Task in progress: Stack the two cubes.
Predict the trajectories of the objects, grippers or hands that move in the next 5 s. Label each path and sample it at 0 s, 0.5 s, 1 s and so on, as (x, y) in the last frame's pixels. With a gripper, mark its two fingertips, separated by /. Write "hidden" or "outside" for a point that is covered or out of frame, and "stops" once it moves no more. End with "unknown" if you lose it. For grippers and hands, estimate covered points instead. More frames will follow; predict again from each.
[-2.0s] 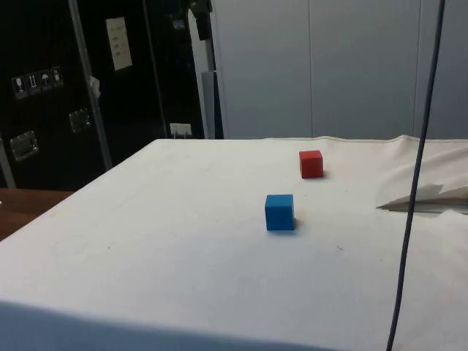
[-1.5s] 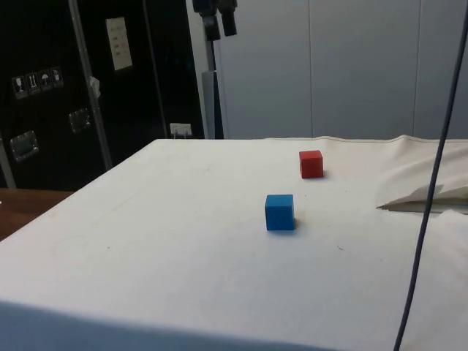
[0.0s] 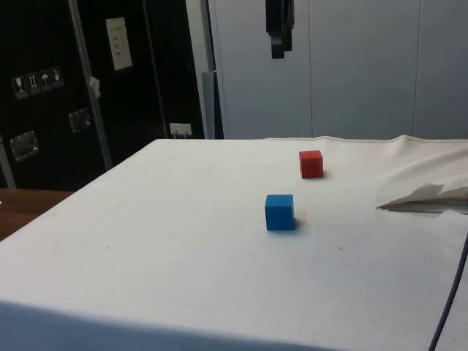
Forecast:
black robot gripper: (278, 57)/(287, 50) (287, 70)/(295, 61) (295, 83)/(303, 75) (302, 105)/(309, 94) (306, 118)/(310, 107) (312, 133)/(313, 119) (317, 145)/(316, 131) (320, 155)/(316, 140) (321, 160)/(317, 144) (320, 163)/(316, 147) (318, 164)/(314, 149)

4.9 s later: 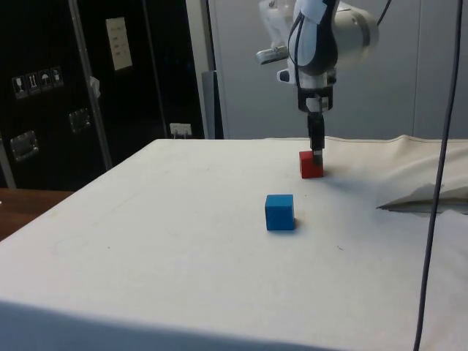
red cube: (312, 165) (311, 164) (310, 163) (309, 161) (302, 150) (294, 142) (287, 136) (282, 136) (278, 142) (272, 136) (269, 138)
black robot gripper: (318, 164)/(314, 148) (317, 166)/(313, 152) (315, 168)/(312, 157) (313, 167)/(310, 158) (306, 156)/(303, 148) (298, 148)/(297, 140) (290, 142)/(290, 134) (284, 143)/(284, 134) (281, 148)/(280, 140) (275, 143)/(274, 134) (272, 146)/(272, 137)

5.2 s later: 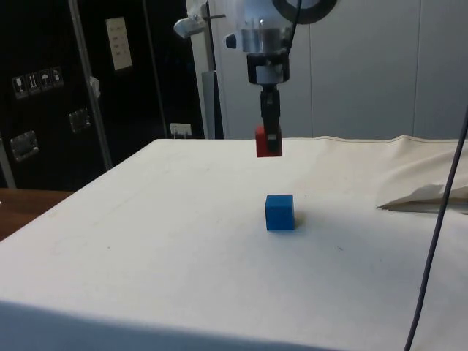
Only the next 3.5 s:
red cube: (268, 141) (272, 155) (273, 168) (275, 181) (278, 187) stops
black robot gripper: (272, 150)/(272, 140) (276, 164)/(275, 153) (276, 178)/(276, 166) (278, 192)/(277, 179) (282, 198)/(280, 186) (282, 199)/(280, 186) (280, 196)/(280, 176) (274, 174)/(277, 155)

